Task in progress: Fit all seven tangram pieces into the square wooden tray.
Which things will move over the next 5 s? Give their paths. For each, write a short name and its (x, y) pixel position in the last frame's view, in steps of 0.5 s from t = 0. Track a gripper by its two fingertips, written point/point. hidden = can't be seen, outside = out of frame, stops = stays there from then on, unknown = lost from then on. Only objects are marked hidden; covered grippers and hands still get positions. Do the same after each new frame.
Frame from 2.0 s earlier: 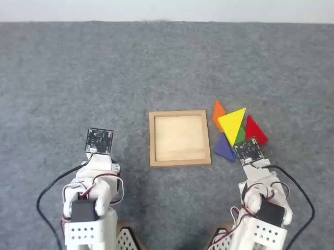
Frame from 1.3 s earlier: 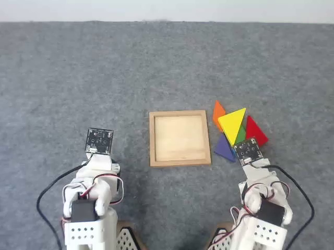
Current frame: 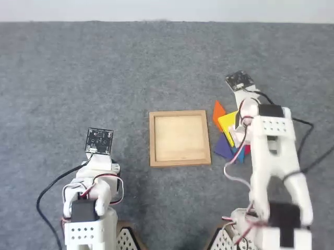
red large triangle: (255, 135) (255, 135) (255, 135) (255, 139) (256, 148) (256, 150) (255, 153) (253, 157) stops
right gripper: (243, 131)/(252, 128) (245, 134)/(261, 130) (244, 135)/(262, 130) (246, 135)/(262, 131) (252, 139)/(262, 137) (253, 140)/(262, 138) (254, 140)/(261, 139) (248, 146)/(257, 144) (248, 145)/(257, 144) (252, 146)/(262, 147) (248, 151)/(261, 152)

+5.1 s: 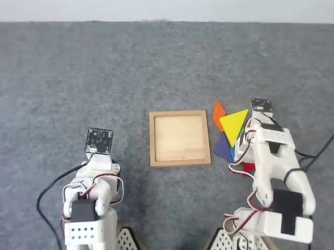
red large triangle: (252, 158) (251, 158) (251, 157) (250, 156) (250, 156) (250, 156) (249, 155) (248, 147) stops
blue small triangle: (236, 154) (236, 153) (235, 152) (234, 151) (234, 151) (234, 151) (233, 150) (233, 149) (233, 149) (232, 149) (230, 148)
right gripper: (247, 152)/(260, 153) (247, 150)/(260, 151) (247, 149)/(259, 149) (247, 147)/(259, 147) (246, 145)/(259, 146) (245, 145)/(259, 146) (244, 147)/(257, 148) (245, 144)/(253, 144) (246, 143)/(257, 143) (243, 145)/(257, 143) (244, 141)/(255, 140)

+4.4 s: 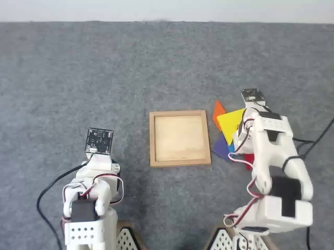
red large triangle: (249, 148) (249, 147) (248, 146) (246, 146) (245, 146) (244, 145) (245, 148) (247, 150) (249, 152) (252, 148) (221, 142)
right gripper: (243, 146)/(257, 144) (243, 142)/(255, 141) (244, 139)/(254, 137) (244, 135)/(253, 134) (241, 136)/(254, 136) (239, 143)/(253, 143) (241, 143)/(252, 143) (244, 143)/(252, 143) (247, 141)/(252, 142) (250, 135)/(256, 136) (219, 131)/(224, 130)

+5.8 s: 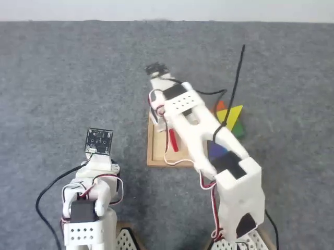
red large triangle: (172, 131) (173, 132) (174, 133) (176, 135) (177, 136) (175, 134) (172, 133) (172, 133) (172, 133) (173, 130) (173, 127)
right gripper: (168, 123)/(173, 121) (169, 122)/(175, 120) (170, 123)/(175, 121) (169, 130)/(174, 127) (170, 135)/(173, 130) (173, 130)/(176, 123) (174, 111)/(179, 105) (181, 135)/(186, 130) (188, 150)/(192, 146) (191, 146)/(195, 143) (194, 139)/(197, 137)

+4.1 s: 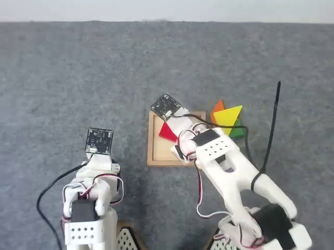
red large triangle: (172, 133) (173, 130) (174, 127) (174, 124) (174, 122) (173, 122) (173, 122) (173, 122) hidden (178, 123) (178, 123)
right gripper: (189, 152)/(193, 148) (192, 145)/(195, 142) (194, 138)/(198, 136) (197, 131)/(200, 129) (191, 124)/(195, 122) (181, 126)/(185, 123) (181, 127)/(184, 124) (183, 126)/(187, 123) (169, 126)/(172, 123) (173, 124)/(176, 121) (174, 118)/(178, 115)

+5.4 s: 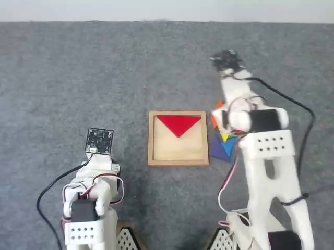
right gripper: (228, 119)/(232, 117) (241, 118)/(246, 117) (225, 107)/(234, 106) (214, 102)/(227, 100) (213, 106)/(230, 103) (217, 110)/(233, 109) (218, 110)/(230, 111) (218, 109)/(228, 111) (212, 104)/(222, 104) (210, 108)/(222, 106) (211, 115)/(223, 113)

